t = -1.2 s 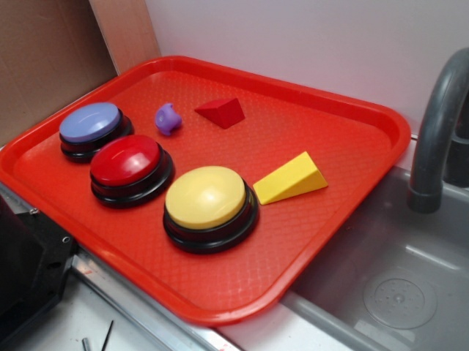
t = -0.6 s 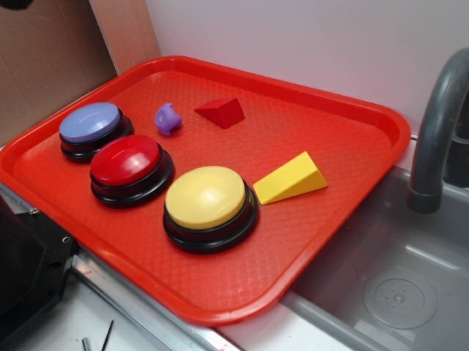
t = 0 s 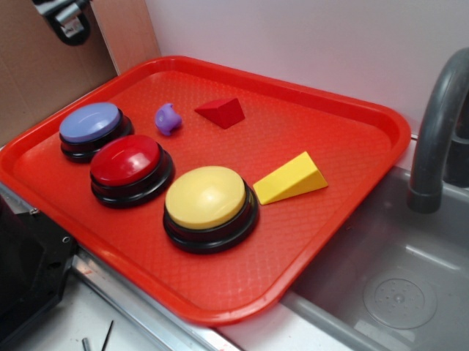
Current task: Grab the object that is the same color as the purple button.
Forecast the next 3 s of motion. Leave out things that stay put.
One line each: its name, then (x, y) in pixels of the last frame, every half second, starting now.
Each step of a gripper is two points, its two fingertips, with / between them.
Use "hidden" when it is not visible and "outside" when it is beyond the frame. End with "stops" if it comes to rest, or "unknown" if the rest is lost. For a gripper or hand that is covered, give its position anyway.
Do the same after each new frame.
small purple toy: (168, 119) (168, 119) (168, 119) (168, 120) (163, 100) (150, 43) (141, 0)
robot's right gripper: (64, 16)/(84, 35) (111, 51)/(136, 72) (148, 91)/(175, 115) (159, 115)/(184, 138) (164, 114)/(183, 130) (153, 50)/(178, 55) outside

